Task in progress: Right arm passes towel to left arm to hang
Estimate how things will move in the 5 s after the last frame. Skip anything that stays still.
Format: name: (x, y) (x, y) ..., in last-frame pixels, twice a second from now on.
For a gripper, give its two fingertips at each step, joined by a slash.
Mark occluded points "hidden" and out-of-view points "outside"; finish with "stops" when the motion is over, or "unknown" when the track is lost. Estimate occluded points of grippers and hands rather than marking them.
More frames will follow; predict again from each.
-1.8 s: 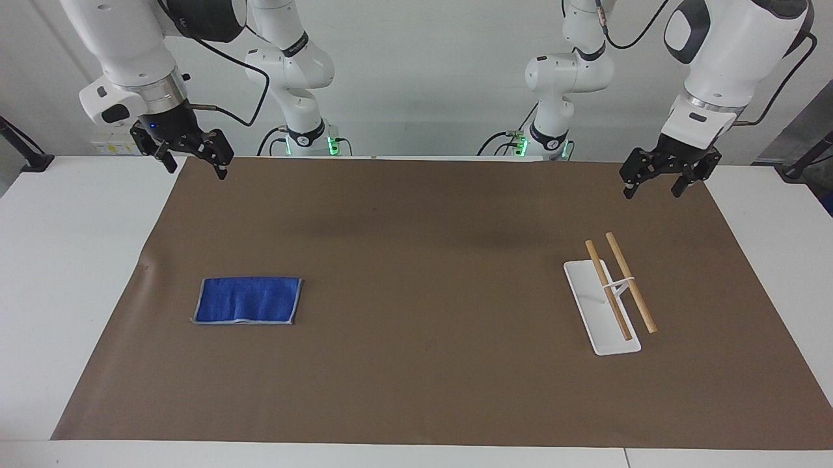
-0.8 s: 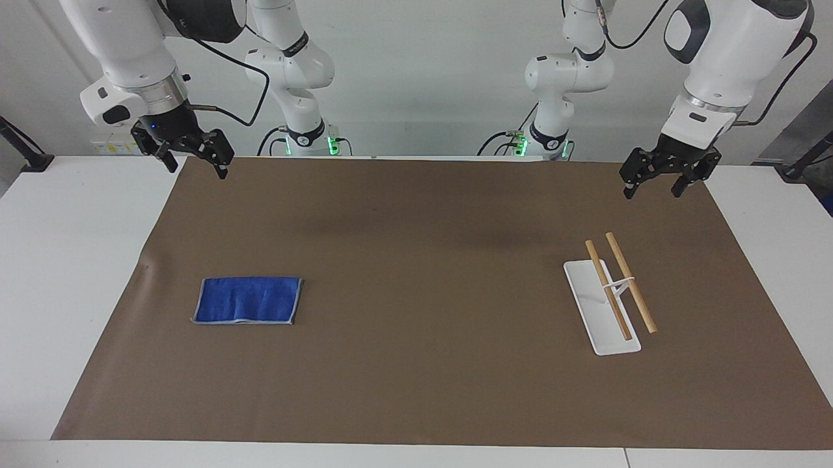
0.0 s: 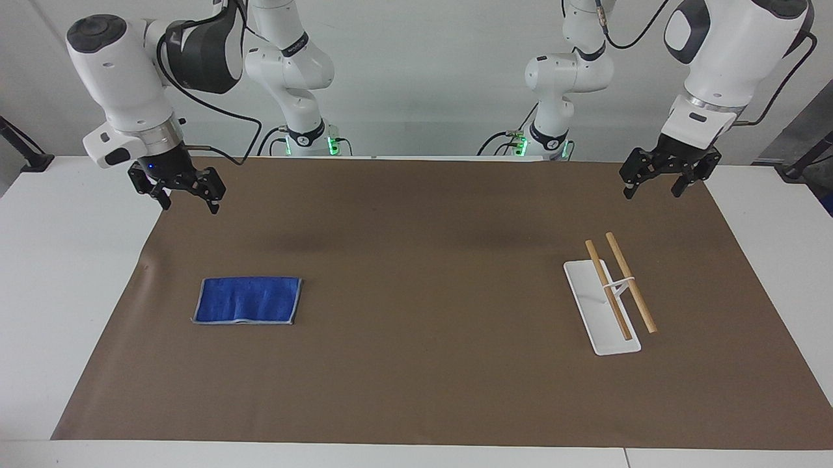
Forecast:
blue towel: (247, 300) (247, 300) (247, 300) (247, 300) (248, 301) (250, 303) (256, 307) (281, 314) (335, 307) (381, 292) (408, 273)
robot's right gripper: (169, 206)/(214, 210) (175, 240)/(218, 242) (182, 277)/(223, 277) (198, 294)/(237, 294) (212, 304)/(248, 303) (224, 307)/(240, 307) (236, 308)/(238, 308) (263, 301)/(265, 301) (327, 292)/(329, 292) (373, 277)/(375, 276) (397, 260)/(398, 259)

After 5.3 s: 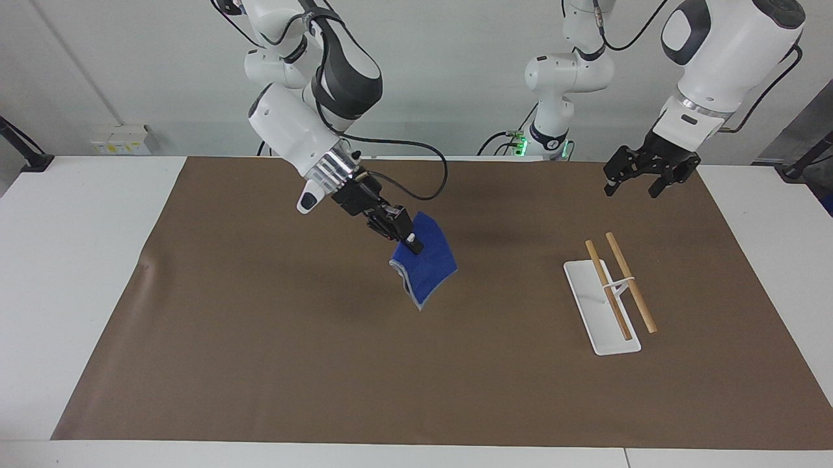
blue towel: (424, 260) (444, 247) (467, 236) (479, 231) (479, 231) (478, 231) (479, 231) (479, 240) (493, 258) (526, 266) (561, 274)
robot's left gripper: (612, 193)/(653, 194) (587, 204)/(611, 199) (534, 220)/(544, 208) (520, 231)/(515, 215) (511, 236)/(503, 218) (503, 242)/(496, 227) (497, 238)/(497, 237) (500, 239)/(500, 238) (510, 244)/(510, 244) (542, 255)/(542, 255) (572, 267)/(573, 267)
robot's right gripper: (418, 250)/(419, 250) (435, 240)/(436, 240) (465, 228)/(466, 228) (471, 227)/(472, 228) (472, 227)/(473, 228) (472, 227)/(473, 228) (472, 227)/(472, 228) (463, 227)/(472, 231) (420, 225)/(439, 230) (333, 211)/(367, 220) (281, 198)/(323, 201)

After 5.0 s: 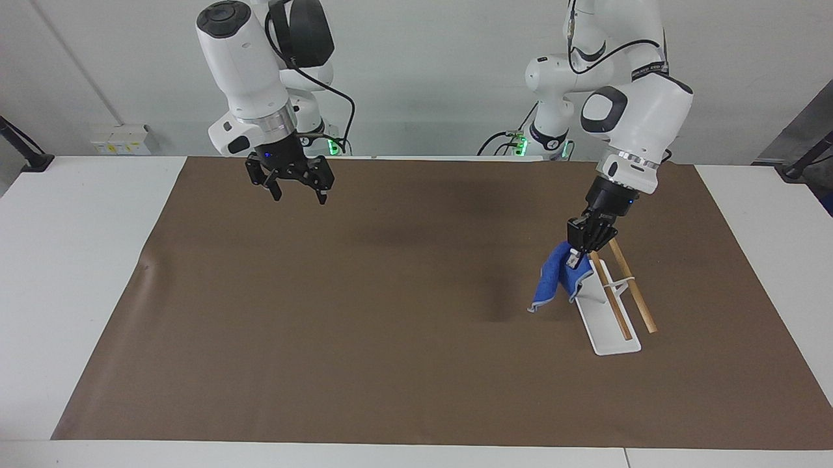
blue towel: (561, 274) (602, 283) (621, 290) (639, 291) (648, 291) (635, 289) (625, 291) (619, 295) stops
robot's left gripper: (572, 267)/(573, 267) (622, 280)/(623, 280) (641, 290)/(642, 290) (679, 292)/(680, 292) (687, 290)/(688, 290) (673, 282)/(674, 281) (650, 278)/(651, 278) (645, 279)/(654, 274) (656, 265)/(673, 259) (689, 211)/(710, 205) (658, 181)/(685, 177)
robot's right gripper: (281, 198)/(323, 201) (242, 187)/(286, 190) (218, 169)/(263, 174) (210, 165)/(255, 170) (205, 167)/(251, 172) stops

